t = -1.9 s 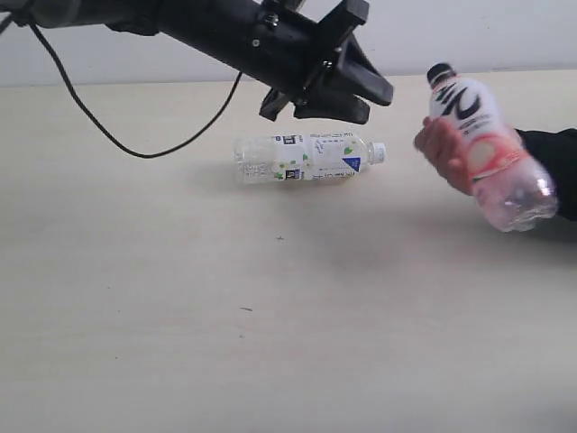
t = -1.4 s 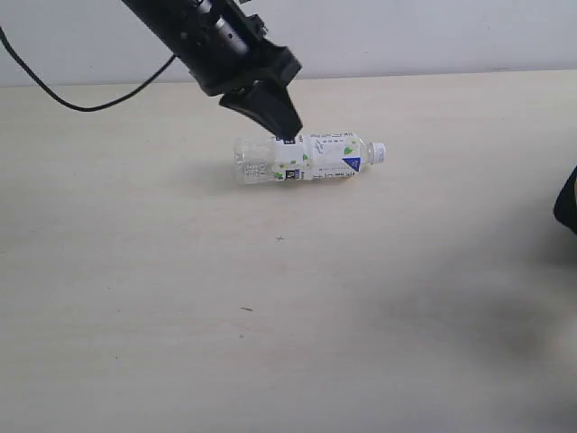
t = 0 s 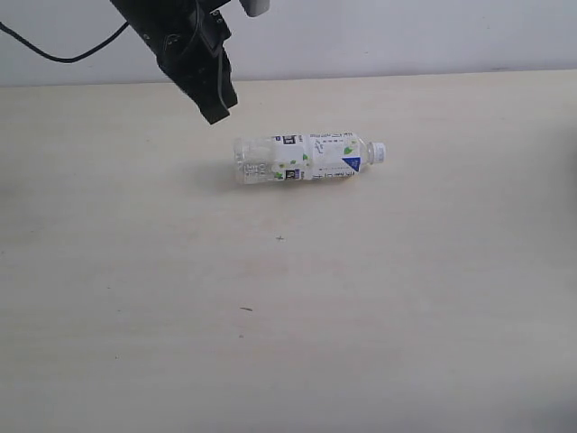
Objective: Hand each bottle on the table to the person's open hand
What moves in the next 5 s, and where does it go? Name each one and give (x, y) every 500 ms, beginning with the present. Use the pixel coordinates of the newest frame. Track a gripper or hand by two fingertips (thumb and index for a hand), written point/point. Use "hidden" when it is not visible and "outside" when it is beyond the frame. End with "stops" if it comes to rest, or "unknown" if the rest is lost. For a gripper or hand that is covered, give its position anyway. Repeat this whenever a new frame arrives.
clear bottle with white label and cap: (307, 158) (307, 158) (307, 158) (307, 158) (307, 158) (307, 158) (305, 155) (285, 126) (260, 91) (322, 125) (378, 149)
person's hand: outside outside outside outside (420, 132)/(372, 144) (402, 158)/(354, 171) (402, 163)/(353, 178) stops
robot's left gripper: (245, 104)/(245, 104) (230, 93)/(230, 93) (231, 99)/(231, 100) (282, 93)/(285, 137) (289, 114)/(292, 169) (288, 128)/(292, 181) (289, 139)/(291, 177) (263, 88)/(277, 127) (239, 85)/(274, 116) (279, 135)/(335, 161) (362, 166)/(434, 187)

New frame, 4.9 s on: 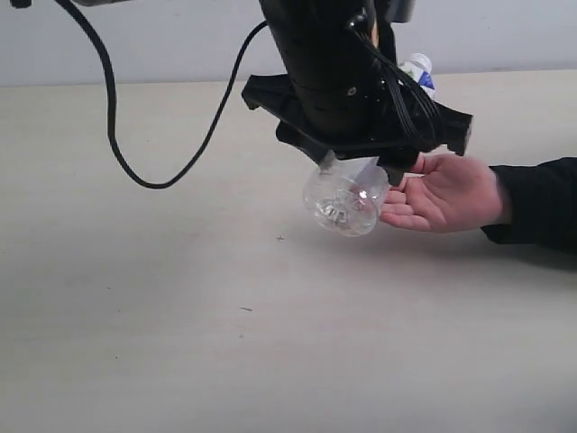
clear bottle with white label and cap: (371, 152) (404, 139) (435, 151) (456, 191) (456, 192) (444, 185) (479, 175) hidden hidden hidden hidden
person's hand: (405, 165)/(356, 180) (409, 166)/(359, 184) (415, 168)/(364, 186) (425, 186)/(373, 206) (427, 187)/(376, 206) (424, 183)/(379, 206) (471, 145)/(430, 161) outside outside outside outside
robot's left gripper: (350, 162)/(420, 183) (379, 156)/(455, 163) (428, 185)/(503, 170) (448, 224)/(518, 205) (444, 227)/(536, 206) (437, 218)/(554, 200) (418, 167)/(553, 180) (371, 140)/(389, 147) (168, 76)/(169, 76) (37, 63)/(38, 63) outside

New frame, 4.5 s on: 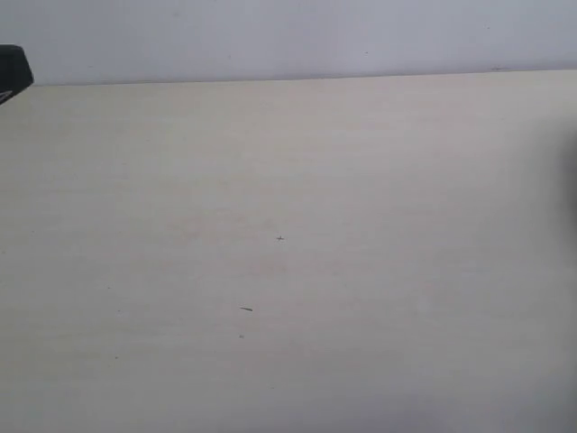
robot's left gripper: (37, 63)/(38, 63) outside outside outside outside outside outside outside outside outside outside

